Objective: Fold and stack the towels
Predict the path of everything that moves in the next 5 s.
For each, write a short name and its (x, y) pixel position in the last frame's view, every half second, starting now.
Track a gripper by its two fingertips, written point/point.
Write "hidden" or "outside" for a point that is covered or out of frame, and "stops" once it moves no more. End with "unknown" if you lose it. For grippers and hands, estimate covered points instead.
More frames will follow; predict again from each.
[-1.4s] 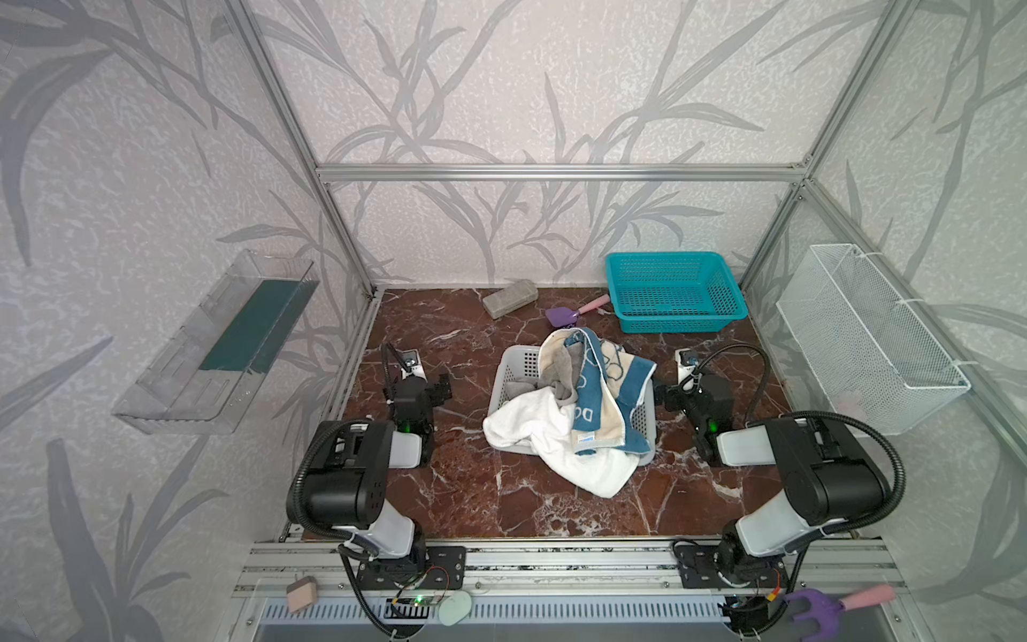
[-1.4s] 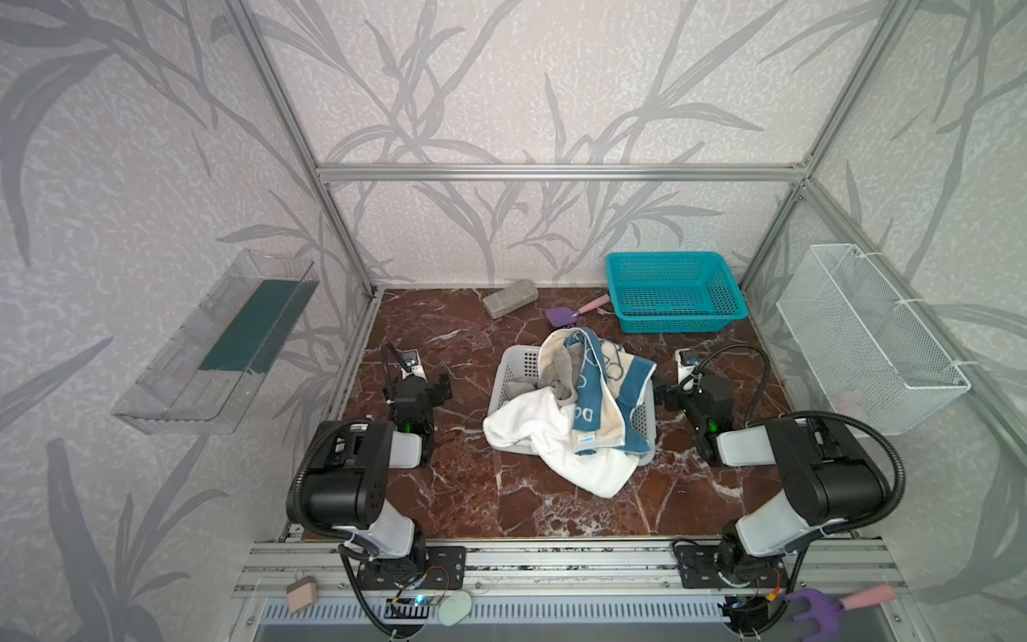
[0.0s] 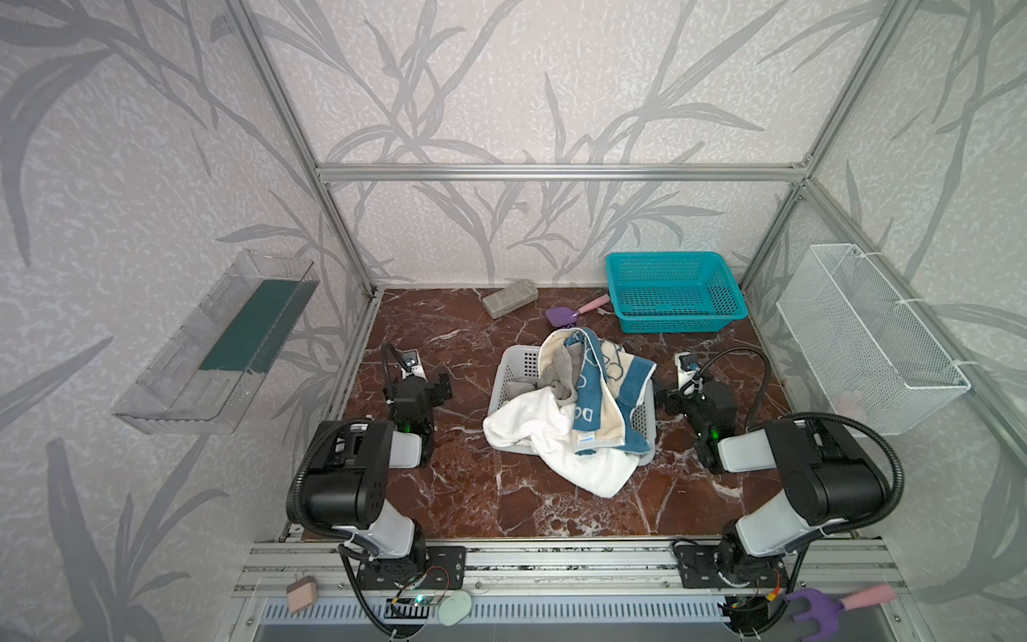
blue and cream Doraemon towel: (600, 390) (600, 390) (600, 390) (600, 390) (514, 361) (436, 332) (431, 312) (439, 314) (440, 321) (435, 316) (458, 307)
white laundry basket: (573, 403) (573, 403) (573, 403) (573, 403) (495, 383) (425, 363) (411, 333) stops
white towel: (557, 443) (557, 443) (557, 443) (557, 443) (483, 412) (416, 382) (378, 348) stops
gray towel: (547, 379) (547, 379) (547, 379) hidden hidden (411, 337) (403, 313) hidden hidden hidden hidden
robot's left gripper: (400, 376)/(438, 369) (400, 376)/(437, 369) (415, 335)/(440, 330) (587, 391)/(601, 397) (478, 375)/(489, 377) (438, 356)/(444, 363) (426, 322)/(432, 331) (416, 308)/(433, 324) (448, 283)/(472, 287) (468, 302)/(485, 303) (468, 295)/(484, 294)
robot's right gripper: (651, 378)/(687, 370) (651, 377)/(687, 369) (655, 370)/(693, 364) (665, 352)/(704, 358) (648, 371)/(681, 378) (640, 372)/(670, 378) (625, 368)/(658, 370) (615, 361)/(647, 362) (604, 364)/(634, 365) stops

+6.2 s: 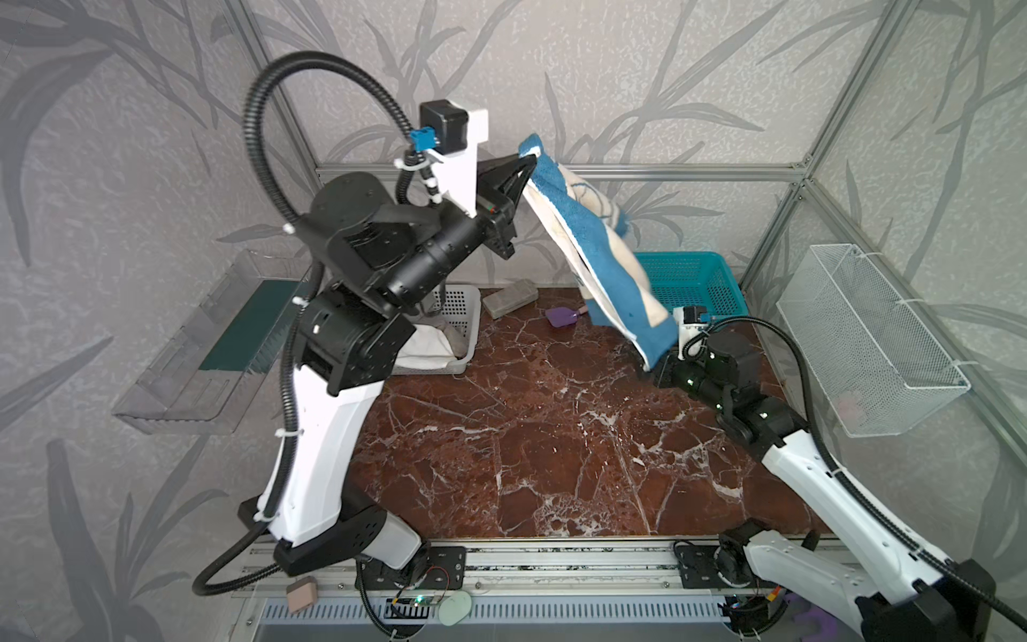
blue and cream Doraemon towel: (599, 250) (568, 429) (565, 453) (565, 453) (571, 428) (596, 419) (581, 412) (582, 405) (591, 411) (597, 395) (591, 437)
robot's left gripper: (534, 157)/(534, 158) (504, 355)/(523, 355) (507, 394)/(526, 399) (526, 453)/(540, 455) (505, 445)/(516, 445) (496, 445)/(514, 446) (510, 445)/(530, 443) (532, 440)/(554, 437) (533, 425)/(544, 426) (513, 400)/(513, 400) (500, 364)/(500, 364)
robot's right gripper: (628, 347)/(656, 347) (636, 386)/(662, 386) (629, 430)/(654, 431) (585, 500)/(612, 486) (649, 421)/(651, 421) (641, 438)/(663, 437) (565, 435)/(586, 419) (576, 431)/(602, 410) (604, 445)/(614, 437) (613, 398)/(616, 397) (657, 431)/(683, 434)

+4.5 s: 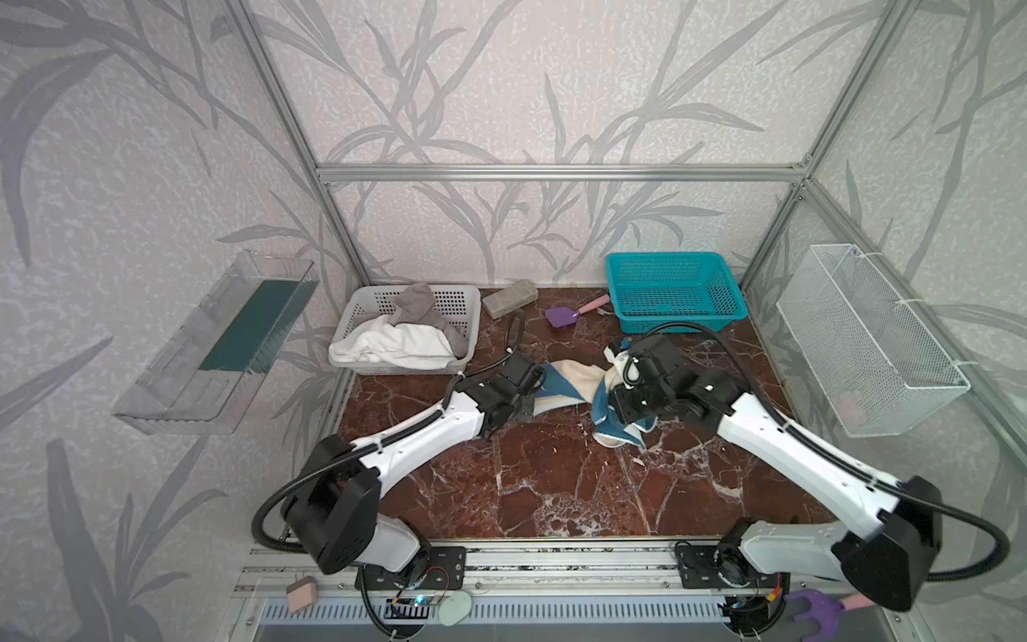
blue and cream Doraemon towel: (597, 395) (591, 437) (586, 436) (582, 435) (579, 435) (579, 435) (583, 437) (592, 443) (578, 435) stops
robot's left gripper: (513, 400)/(513, 400) (500, 364)/(500, 364) (466, 406)/(467, 407) (501, 416)/(520, 420) (569, 458)/(583, 464) (586, 473)/(601, 479) (605, 471)/(613, 473) (597, 420)/(597, 420) (546, 440)/(546, 440) (546, 434)/(546, 434) (517, 424)/(517, 424)
robot's right gripper: (613, 398)/(616, 397) (657, 431)/(682, 434) (638, 445)/(661, 440) (616, 460)/(644, 450) (612, 443)/(634, 435) (645, 438)/(646, 438) (652, 449)/(653, 449) (657, 421)/(667, 421) (626, 438)/(639, 434) (583, 438)/(596, 431) (648, 450)/(673, 449)

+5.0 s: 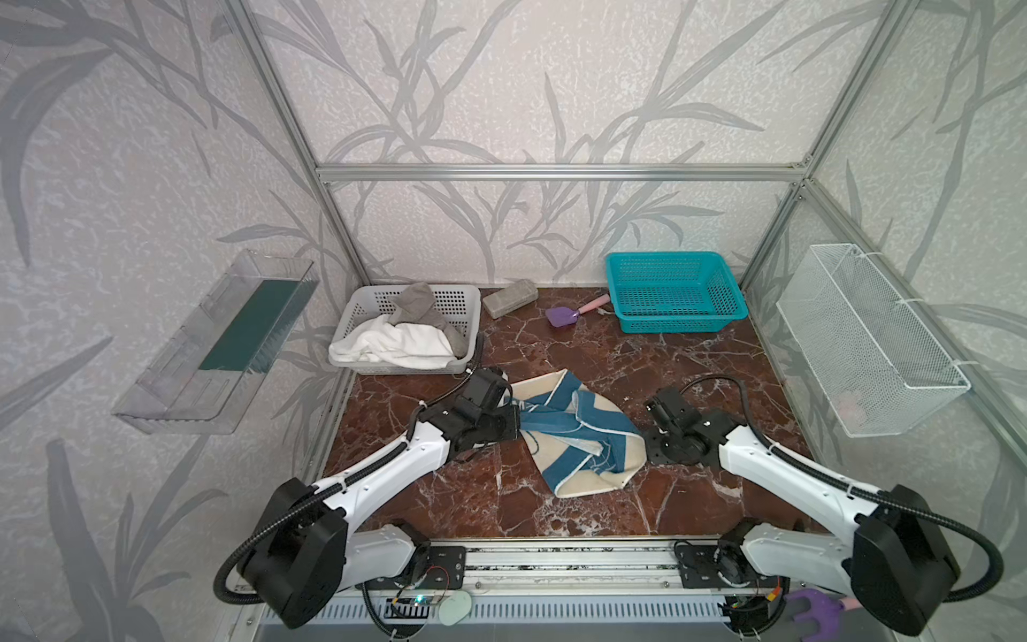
blue and cream Doraemon towel: (579, 433) (579, 433) (579, 433) (573, 427) (560, 422) (558, 413) (565, 375) (572, 336) (583, 330) (587, 370) (577, 391)
robot's left gripper: (517, 424)/(517, 424) (520, 429)/(520, 429) (521, 428)/(522, 428) (518, 411)/(518, 411) (514, 353)/(514, 353) (494, 407)/(494, 407) (496, 351)/(496, 351) (441, 258)/(441, 258) (416, 173)/(416, 173) (463, 205)/(463, 205) (490, 253)/(490, 253)
robot's right gripper: (648, 450)/(672, 449) (580, 407)/(605, 399) (565, 421)/(585, 412) (591, 400)/(592, 400) (606, 371)/(607, 371) (610, 449)/(613, 448) (629, 389)/(630, 388) (715, 269)/(716, 268) (799, 243)/(800, 241) (723, 226)/(724, 226) (646, 252)/(647, 252)

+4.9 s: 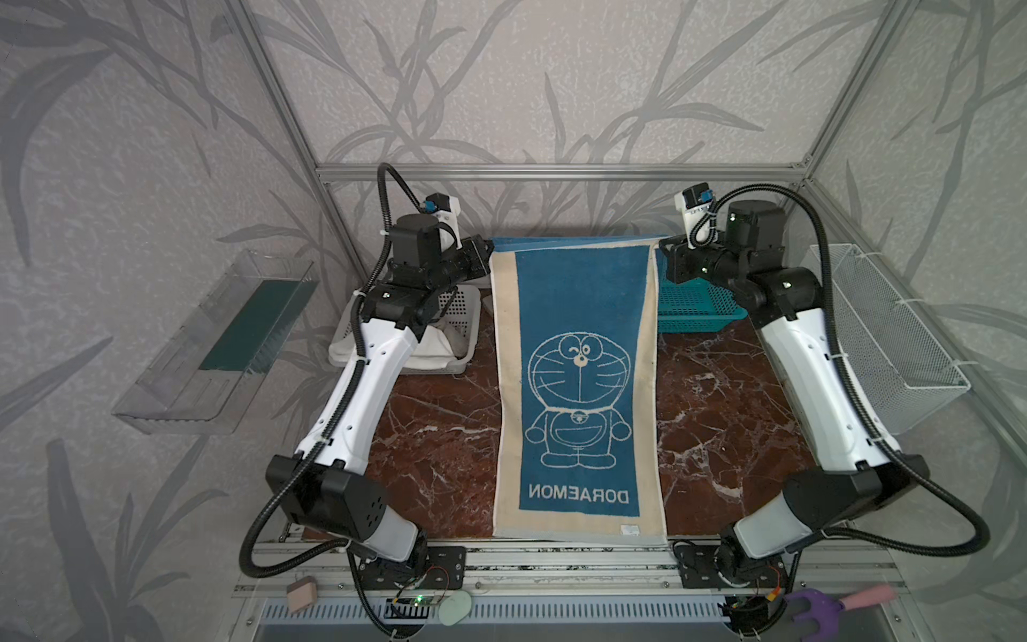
blue and cream Doraemon towel: (578, 388) (576, 397) (574, 405) (573, 413) (573, 414) (573, 414) (572, 414) (572, 414) (573, 414) (572, 411) (570, 396)
robot's left gripper: (488, 243)/(488, 243) (490, 272)/(491, 272) (498, 332)/(498, 332) (502, 375)/(502, 375) (496, 384)/(496, 384) (495, 394)/(495, 394) (496, 398)/(496, 398) (496, 399)/(496, 399) (496, 397)/(496, 397) (497, 372)/(497, 372) (487, 297)/(487, 297)
robot's right gripper: (663, 242)/(664, 242) (628, 272)/(629, 272) (640, 308)/(641, 307) (644, 362)/(644, 362) (634, 386)/(647, 384) (630, 414)/(645, 417) (616, 431)/(627, 435) (618, 430)/(620, 430) (626, 419)/(626, 420) (627, 408)/(628, 408) (643, 290)/(643, 291)

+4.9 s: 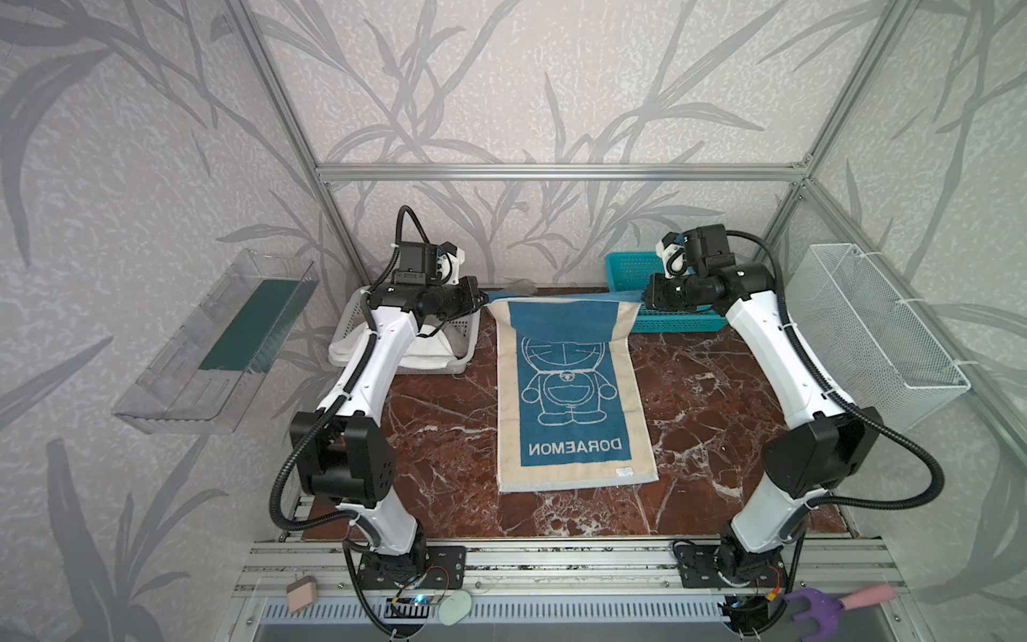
blue and cream Doraemon towel: (570, 393) (571, 412) (573, 419) (574, 423) (575, 414) (575, 401) (575, 409) (576, 416) (579, 418) stops
robot's left gripper: (487, 298)/(487, 298) (490, 348)/(490, 348) (500, 433)/(500, 433) (502, 398)/(503, 398) (507, 441)/(507, 441) (500, 381)/(500, 381) (498, 466)/(498, 466) (502, 443)/(502, 443) (503, 468)/(503, 468) (492, 471)/(500, 467) (512, 475)/(527, 474)
robot's right gripper: (642, 297)/(643, 297) (640, 343)/(640, 343) (641, 414)/(641, 415) (657, 387)/(657, 387) (647, 438)/(648, 438) (650, 396)/(650, 396) (654, 472)/(655, 472) (658, 448)/(659, 448) (663, 475)/(663, 475) (657, 463)/(673, 467) (633, 482)/(640, 482)

